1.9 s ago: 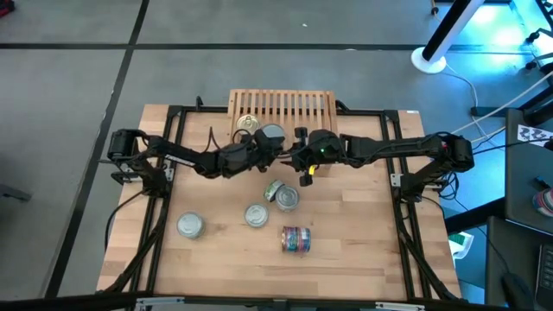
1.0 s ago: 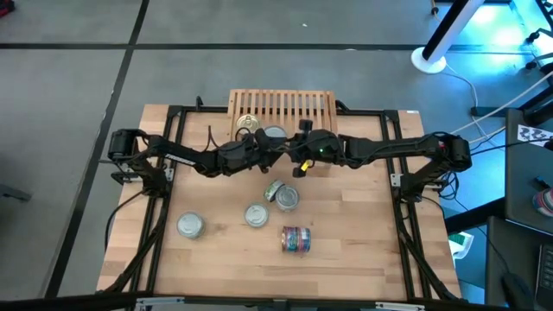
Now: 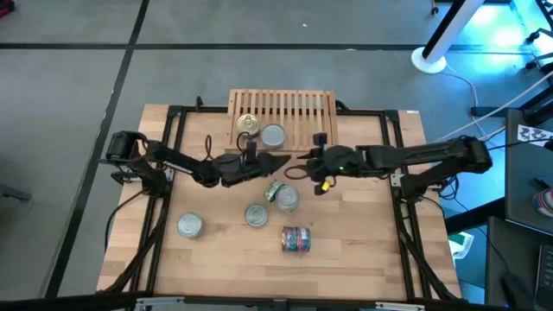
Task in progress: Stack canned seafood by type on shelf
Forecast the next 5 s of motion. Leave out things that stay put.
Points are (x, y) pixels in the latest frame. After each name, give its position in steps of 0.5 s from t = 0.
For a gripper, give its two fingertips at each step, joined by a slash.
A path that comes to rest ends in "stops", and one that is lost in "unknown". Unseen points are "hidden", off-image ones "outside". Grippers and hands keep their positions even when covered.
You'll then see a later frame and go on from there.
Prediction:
green-labelled silver can: (274, 191) hidden (274, 191) (274, 191) (274, 191) (274, 191) (275, 191) (275, 190) (276, 190) (276, 189) (273, 171)
robot's left gripper: (289, 161)/(291, 158) (288, 181)/(291, 187) (264, 181)/(272, 190) (260, 186)/(268, 197) (263, 191)/(271, 202) (263, 187)/(271, 199) (265, 187)/(273, 199) (265, 189)/(273, 201) (267, 186)/(274, 198) (269, 189)/(273, 195) (266, 182)/(271, 188)
robot's right gripper: (298, 165)/(298, 158) (326, 161)/(326, 153) (334, 160)/(335, 153) (331, 165)/(331, 158) stops

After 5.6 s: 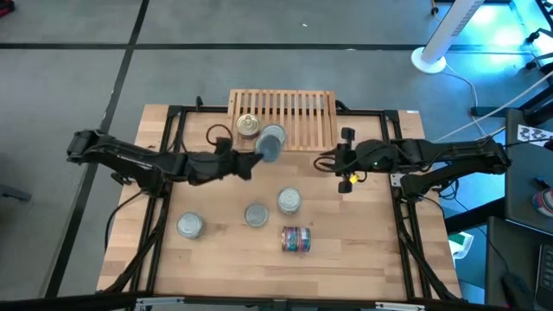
green-labelled silver can: (268, 149) (269, 137) (269, 133) stops
robot's left gripper: (259, 152)/(263, 154) (260, 143)/(263, 141) (263, 140)/(266, 137) stops
robot's right gripper: (319, 163)/(320, 156) (295, 165)/(295, 157) (279, 152)/(280, 145) (274, 146)/(274, 139) (273, 147)/(273, 141) (273, 147)/(273, 141) (273, 147)/(274, 141) (273, 147)/(274, 141) (275, 145)/(275, 138) (279, 144)/(280, 137) (280, 146)/(281, 139)

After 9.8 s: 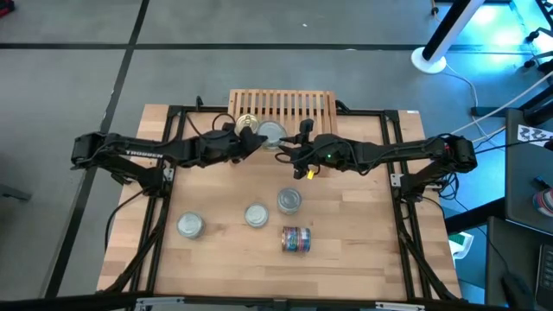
robot's left gripper: (262, 145)/(268, 139) (263, 152)/(269, 146) (260, 142)/(265, 136) (259, 136)/(264, 131) (261, 136)/(266, 131) (262, 149)/(266, 153) (260, 159)/(265, 163) (261, 187)/(263, 200) (257, 195)/(260, 207) (261, 203)/(265, 215) (271, 201)/(274, 215)
robot's right gripper: (280, 145)/(280, 139) (280, 146)/(281, 139) (280, 146)/(280, 139) (280, 145)/(280, 139) (280, 145)/(281, 138) (289, 147)/(290, 140) (309, 164)/(309, 157) (324, 176)/(324, 168) (321, 186)/(321, 178) (316, 188)/(315, 176) (324, 200)/(321, 183)

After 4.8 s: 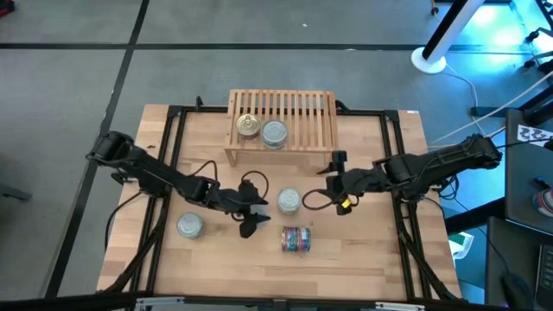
robot's left gripper: (269, 205)/(271, 219) (271, 197)/(278, 206) (272, 196)/(279, 202) (273, 193)/(280, 201) (274, 197)/(283, 200) stops
robot's right gripper: (319, 193)/(318, 175) (321, 202)/(318, 186) (315, 203)/(314, 187) (313, 204)/(313, 188) (309, 205)/(309, 189) (306, 206)/(308, 191) (304, 207)/(309, 197) (304, 202)/(309, 196) (303, 201)/(309, 196) stops

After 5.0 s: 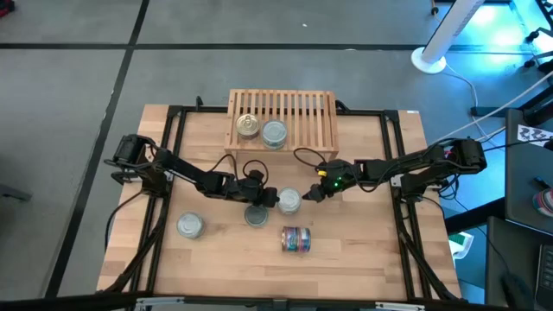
silver can with teal label: (289, 200) (288, 200) (288, 201) (288, 201) (288, 201) (288, 202) (288, 203) (286, 203) (287, 183) (291, 167) (296, 151)
robot's left gripper: (277, 200)/(278, 200) (276, 200)/(276, 200) (277, 200)/(277, 200) (277, 200)/(277, 200) (277, 200)/(277, 200) (277, 200)/(277, 200) (277, 201)/(277, 201) (276, 199)/(276, 199) (274, 180)/(274, 180) (272, 168)/(272, 168) (281, 164)/(281, 164)
robot's right gripper: (303, 197)/(309, 194) (302, 198)/(309, 195) (298, 197)/(304, 197) (296, 195)/(303, 198) (294, 196)/(301, 198) (287, 201)/(293, 204) (289, 204)/(292, 205) (289, 205)/(292, 205) (291, 183)/(293, 184) (300, 150)/(300, 152) (302, 144)/(303, 146)

